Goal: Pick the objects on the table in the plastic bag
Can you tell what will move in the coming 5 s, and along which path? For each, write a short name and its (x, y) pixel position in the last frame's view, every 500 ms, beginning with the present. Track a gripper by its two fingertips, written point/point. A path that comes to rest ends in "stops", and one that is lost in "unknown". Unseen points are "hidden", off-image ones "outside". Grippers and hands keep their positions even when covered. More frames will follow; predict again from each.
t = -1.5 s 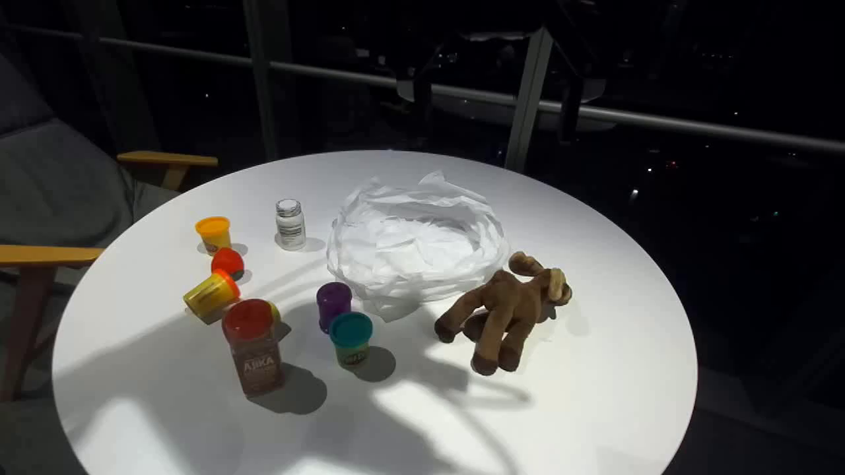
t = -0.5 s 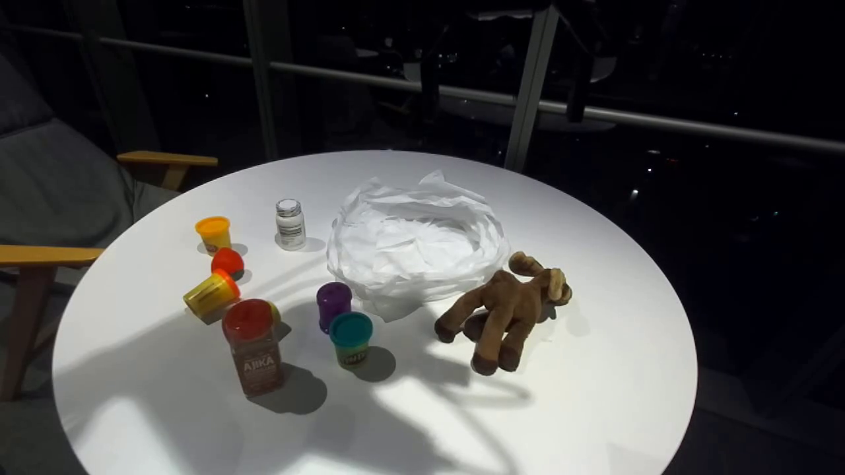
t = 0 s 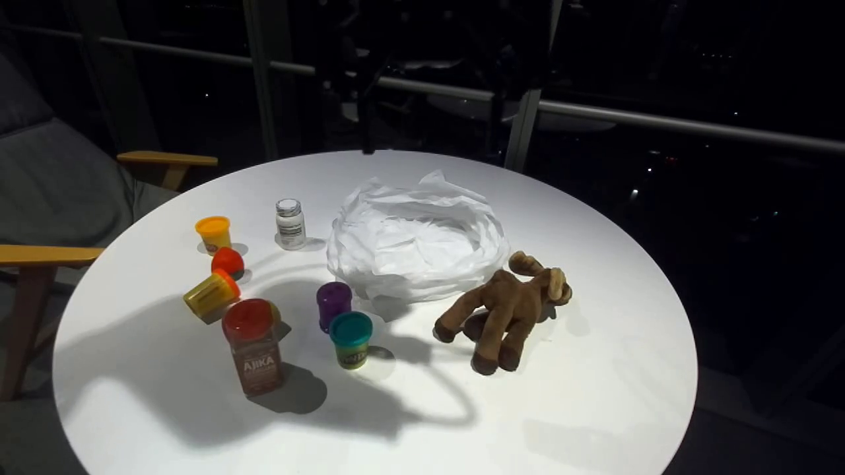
small purple jar: (335, 307) (335, 307) (335, 307) (335, 307) (335, 307) (348, 276) (362, 239) (377, 203) (406, 214) (429, 220) (436, 224)
gripper: (497, 151)/(383, 151) (374, 212)/(285, 211) (342, 249)/(267, 247) (340, 290)/(269, 292) (358, 291)/(291, 295) (357, 302)/(303, 305) (367, 289)/(332, 292) (395, 199)/(361, 205) (420, 209)/(393, 213) (445, 215)/(421, 219) (449, 221)/(425, 225)

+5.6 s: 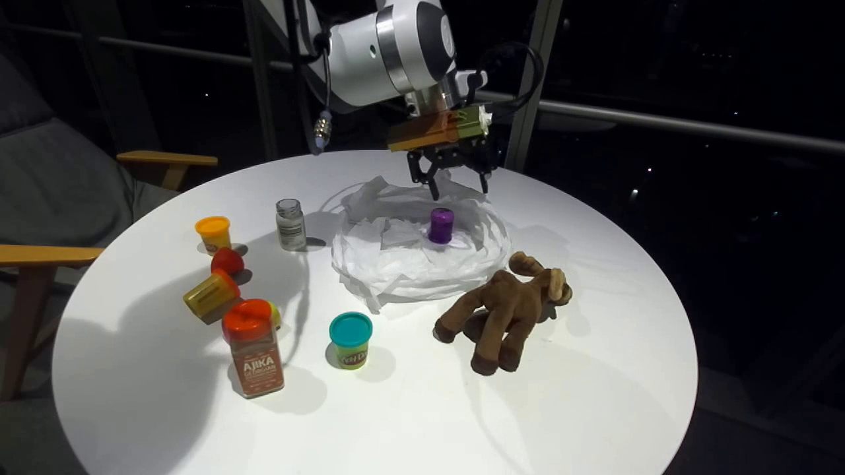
Play-Doh tub with teal lid: (351, 340) (351, 340) (351, 340) (351, 340) (351, 340) (351, 340) (351, 340) (353, 342) (367, 326) (394, 262) (415, 218)
gripper: (485, 192)/(439, 199) (475, 188)/(425, 189) (432, 258)/(385, 246) (376, 321)/(336, 285) (375, 322)/(337, 279) (366, 332)/(328, 291) (372, 343)/(334, 304) (365, 352)/(336, 319) (380, 361)/(361, 340) (421, 259)/(398, 246) (424, 223)/(398, 215)

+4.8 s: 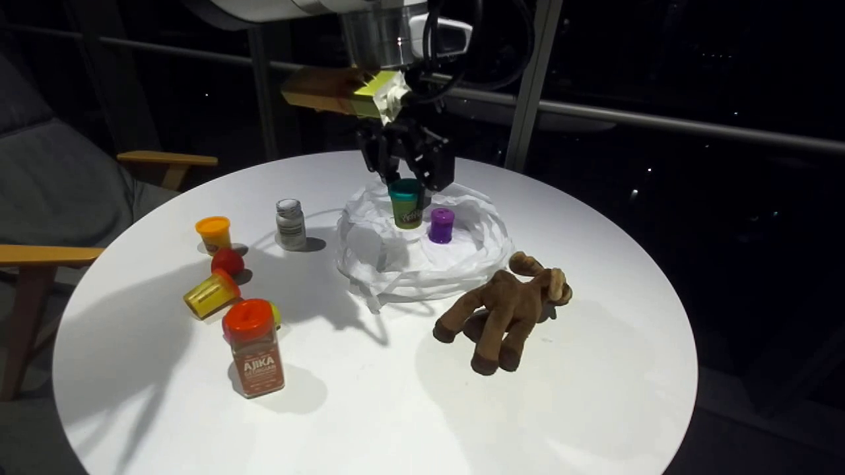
Play-Doh tub with teal lid: (407, 203) (426, 239) (455, 235) (460, 242) stops
gripper: (426, 210)/(400, 203) (442, 245)/(418, 239) (470, 239)/(447, 233) (483, 249)/(453, 241) (511, 202)/(463, 192) (466, 194)/(413, 183) (373, 242)/(332, 215) (287, 278)/(267, 234) (263, 310)/(241, 262) (257, 331)/(225, 287) (260, 355)/(224, 312)

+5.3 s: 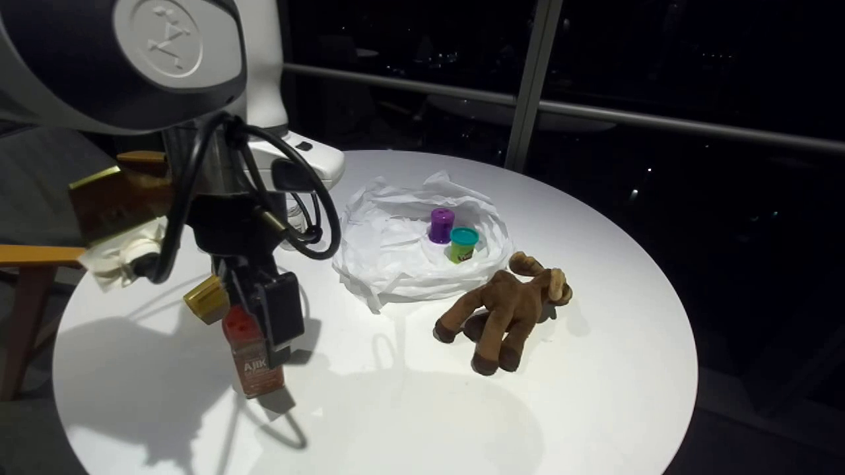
spice jar with red lid: (255, 348) (256, 354) (311, 287) (370, 216) (399, 226) (435, 239) (447, 246) stops
gripper: (280, 359)/(243, 317) (272, 357)/(252, 332) (291, 320)/(270, 300) (387, 209)/(358, 200) (407, 230)/(382, 222) (451, 244)/(427, 236) (473, 243)/(433, 233) (496, 207)/(443, 200) (402, 196)/(347, 192) (331, 278)/(273, 269) (296, 299)/(236, 288)

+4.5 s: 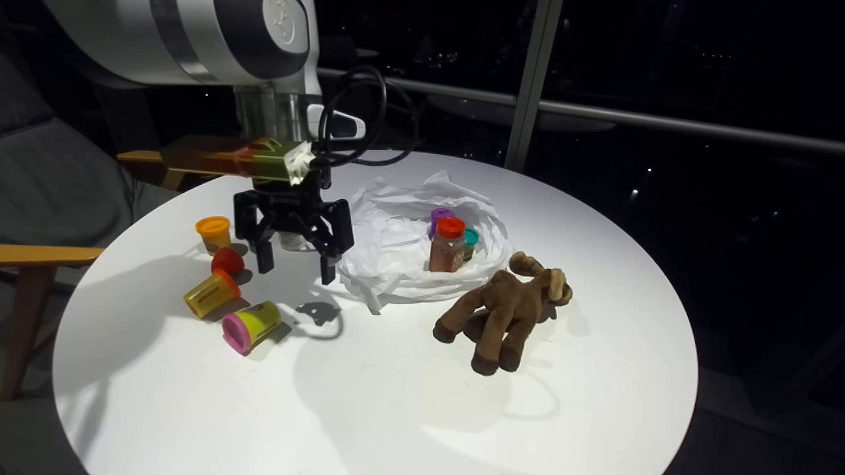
Play-Doh tub with pink lid: (251, 326) (251, 326) (251, 327) (253, 329) (304, 261) (362, 212) (396, 237) (407, 253) stops
gripper: (328, 281)/(270, 272) (294, 301)/(235, 289) (282, 331)/(223, 318) (273, 341)/(240, 334) (327, 258)/(298, 256) (380, 218)/(353, 217) (417, 241)/(393, 239) (437, 233)/(397, 232) (424, 184)/(379, 184) (339, 208)/(291, 205) (254, 262)/(200, 256)

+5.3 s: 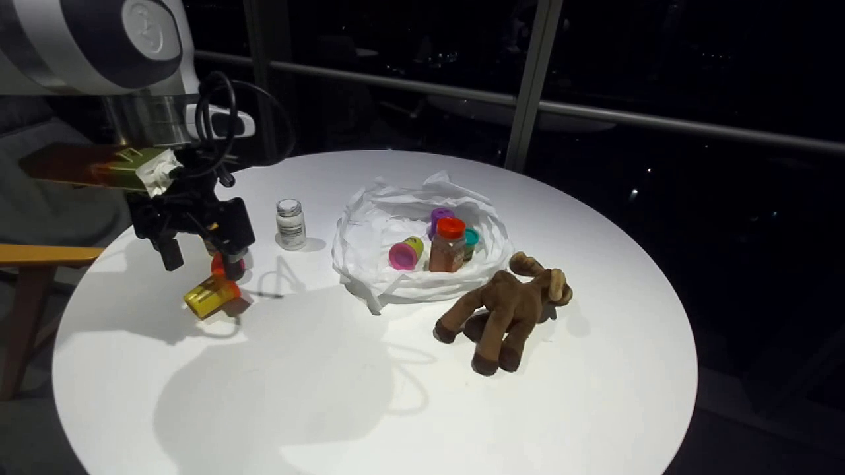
yellow tub with red-orange lid: (213, 294) (213, 294) (214, 297) (235, 288) (271, 263) (315, 239) (358, 226) (388, 215) (403, 214) (405, 222) (405, 224)
gripper: (234, 275)/(178, 267) (232, 296)/(176, 286) (239, 302)/(199, 294) (242, 302)/(216, 297) (290, 267)/(265, 263) (336, 252)/(312, 249) (367, 224)/(346, 222) (389, 216)/(370, 215) (424, 221)/(403, 221) (450, 194)/(409, 196) (409, 146)/(362, 146)

